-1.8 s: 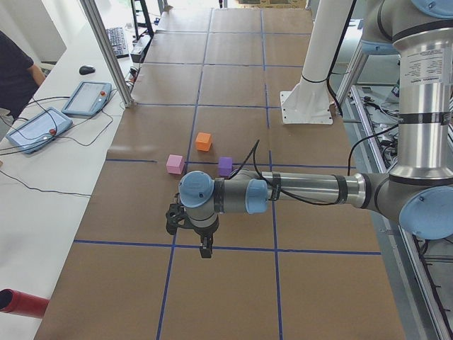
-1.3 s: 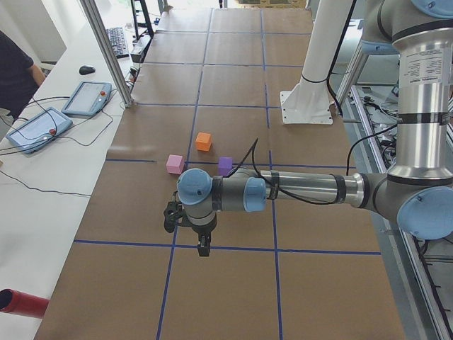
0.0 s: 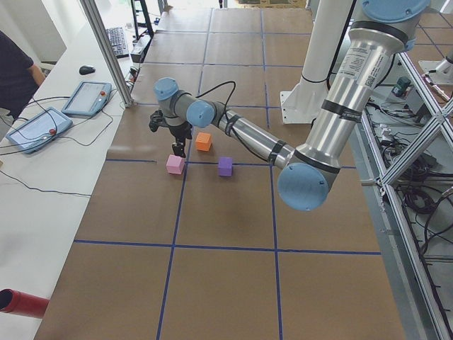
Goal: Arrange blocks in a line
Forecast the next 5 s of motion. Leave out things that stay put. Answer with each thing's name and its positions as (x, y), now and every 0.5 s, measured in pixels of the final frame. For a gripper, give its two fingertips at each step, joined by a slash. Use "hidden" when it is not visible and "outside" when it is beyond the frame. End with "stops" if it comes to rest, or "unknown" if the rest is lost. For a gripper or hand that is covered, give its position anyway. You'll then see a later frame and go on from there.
orange cube: (204, 142) (204, 142) (204, 142) (204, 142) (204, 142) (204, 142) (204, 142) (203, 141) (202, 141) (201, 145) (200, 151)
black robot gripper: (180, 157)/(183, 149) (192, 143)/(197, 135) (196, 142)/(201, 134) (199, 142)/(204, 134) (199, 144)/(205, 136) (199, 146)/(205, 138) (201, 147)/(206, 140) (201, 147)/(205, 140) (200, 146)/(204, 140) (199, 151)/(202, 144) (198, 156)/(201, 149)

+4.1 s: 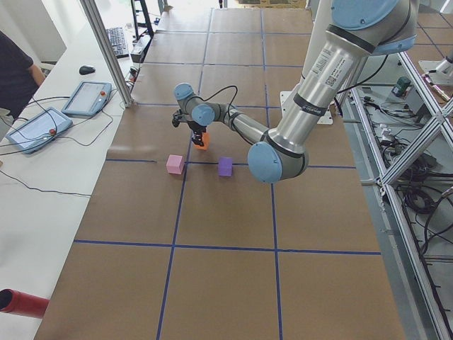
orange cube: (202, 141) (200, 146) (200, 151) (200, 157) (200, 160) (199, 163) stops
black robot gripper: (200, 146)/(204, 140) (199, 151)/(202, 145) (198, 157)/(201, 150) (199, 162)/(202, 155) (199, 166)/(202, 159) (198, 168)/(201, 161) (197, 171)/(201, 164) stops

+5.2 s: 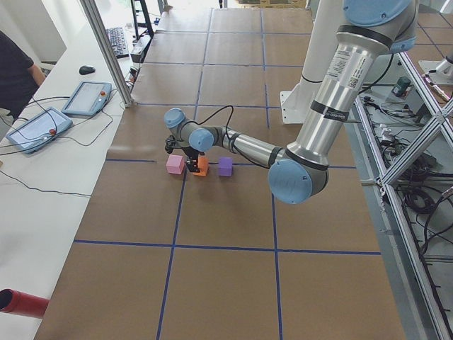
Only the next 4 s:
black robot gripper: (195, 172)/(200, 162) (190, 187)/(194, 177) (185, 202)/(189, 191) (181, 217)/(184, 206) (185, 231)/(188, 219) (191, 245)/(193, 232) (196, 254)/(197, 240) (200, 255)/(201, 242) (202, 256)/(203, 243)

